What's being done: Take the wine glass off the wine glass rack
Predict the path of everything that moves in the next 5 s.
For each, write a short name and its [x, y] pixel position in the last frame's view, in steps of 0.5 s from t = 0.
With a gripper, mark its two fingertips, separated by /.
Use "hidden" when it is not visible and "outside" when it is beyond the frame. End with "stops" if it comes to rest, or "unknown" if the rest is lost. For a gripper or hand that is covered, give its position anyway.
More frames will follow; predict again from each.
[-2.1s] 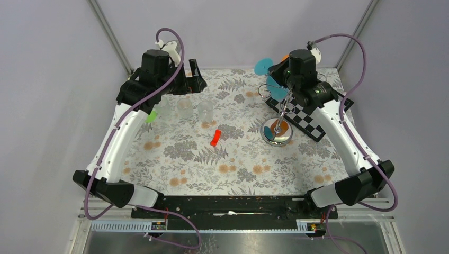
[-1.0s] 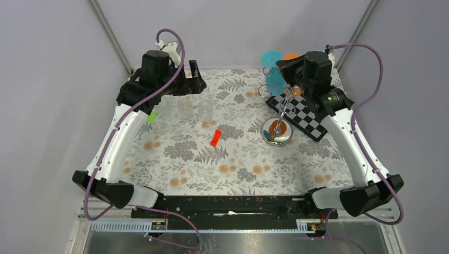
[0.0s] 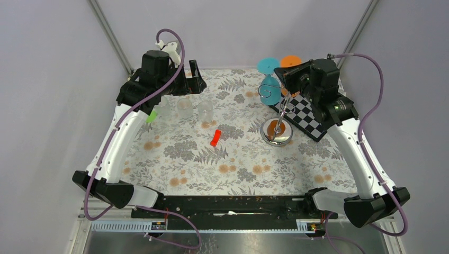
blue wine glass: [269, 84] [253, 80] [235, 47] [220, 39] [208, 38] [204, 41] [206, 49] [212, 73] [220, 103] [223, 108] [224, 110]
robot's left gripper: [184, 86]/[206, 85] [185, 85]/[206, 83] [185, 75]/[196, 66] [195, 55]/[193, 47] [193, 46]/[188, 43] [188, 45]/[188, 45] [190, 46]/[190, 46] [219, 75]/[219, 75] [227, 104]/[228, 104] [230, 111]/[230, 111] [230, 111]/[232, 111]
robot's right gripper: [276, 69]/[276, 69] [262, 66]/[262, 66] [254, 36]/[254, 36] [248, 27]/[248, 27] [242, 26]/[242, 26] [242, 28]/[238, 34] [250, 37]/[249, 52] [293, 45]/[298, 56] [286, 54]/[294, 65] [286, 57]/[294, 68] [287, 58]/[294, 70]

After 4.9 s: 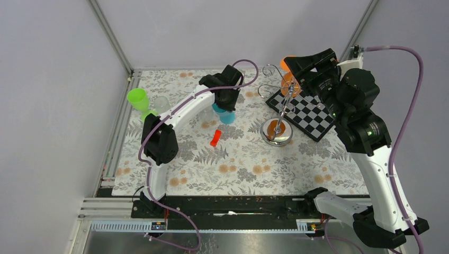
robot's left gripper: [230, 111]/[231, 111] [228, 107]/[235, 109] [224, 95]/[233, 96] [212, 85]/[223, 85] [204, 83]/[218, 81] [171, 72]/[192, 69] [168, 74]/[190, 71] [168, 76]/[190, 73] [167, 76]/[189, 73] stops
robot's right gripper: [287, 58]/[294, 69] [286, 61]/[294, 72] [288, 60]/[296, 72] [307, 50]/[314, 59] [297, 63]/[303, 71] [296, 68]/[299, 73] [303, 60]/[307, 68] [301, 62]/[304, 67] [296, 59]/[300, 67] [295, 63]/[295, 63] [295, 62]/[295, 62]

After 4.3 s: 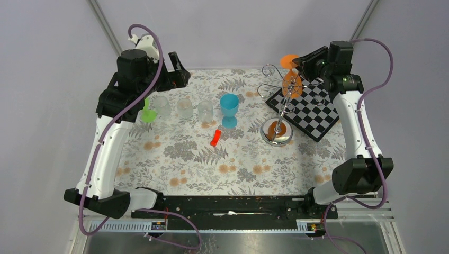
orange wine glass: [291, 79] [293, 77] [295, 75] [295, 74] [293, 74] [292, 74] [284, 70] [274, 62] [259, 42] [246, 24] [238, 21]
robot's left gripper: [167, 77]/[189, 74] [167, 79]/[189, 76] [167, 81]/[189, 77] [169, 81]/[191, 78] [169, 81]/[191, 78] [169, 80]/[191, 78] [169, 80]/[191, 78] [169, 80]/[191, 78] [170, 78]/[192, 75] [193, 56]/[207, 54] [213, 34]/[213, 35]
robot's right gripper: [294, 60]/[296, 65] [295, 63]/[295, 63] [296, 61]/[296, 61] [298, 60]/[298, 60] [302, 60]/[302, 60] [296, 60]/[296, 60] [289, 57]/[289, 57] [284, 48]/[284, 48] [274, 29]/[274, 29] [271, 14]/[271, 14] [272, 17]/[272, 17]

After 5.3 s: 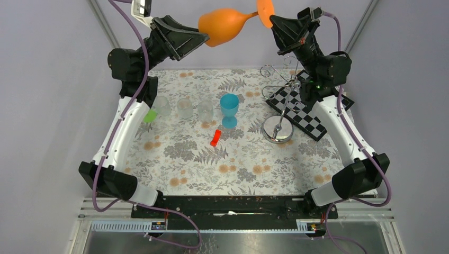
orange wine glass: [232, 24] [227, 27] [217, 30] [200, 39] [206, 80] [223, 104] [233, 113] [239, 115] stops
robot's left gripper: [211, 32]/[208, 34] [209, 34]/[209, 34] [204, 37]/[204, 38] [193, 41]/[193, 41] [207, 85]/[207, 85] [222, 107]/[222, 107] [237, 119]/[238, 119] [244, 120]/[244, 120] [247, 112]/[248, 112] [249, 113]/[250, 113] [249, 114]/[250, 114]
robot's right gripper: [268, 17]/[268, 17] [267, 18]/[264, 21] [261, 25]/[252, 34] [265, 36]/[266, 46] [275, 44]/[278, 53] [279, 47]/[283, 56] [283, 49]/[286, 58] [288, 49]/[291, 57] [289, 49]/[292, 58] stops

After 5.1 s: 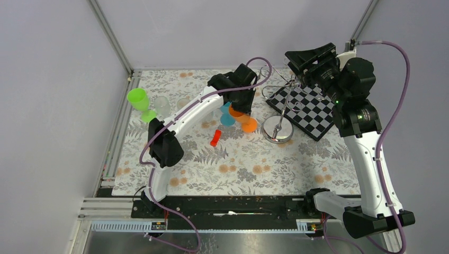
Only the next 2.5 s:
orange wine glass: [241, 116] [245, 121] [250, 122] stops
robot's left gripper: [249, 114]/[250, 114] [248, 114]/[251, 115] [246, 113]/[254, 115] [222, 95]/[240, 97] [167, 95]/[193, 99] [108, 109]/[136, 105]
robot's right gripper: [287, 53]/[290, 62] [287, 53]/[290, 62] [288, 54]/[291, 63] [290, 53]/[293, 63] [314, 57]/[328, 69] [386, 94]/[408, 114]

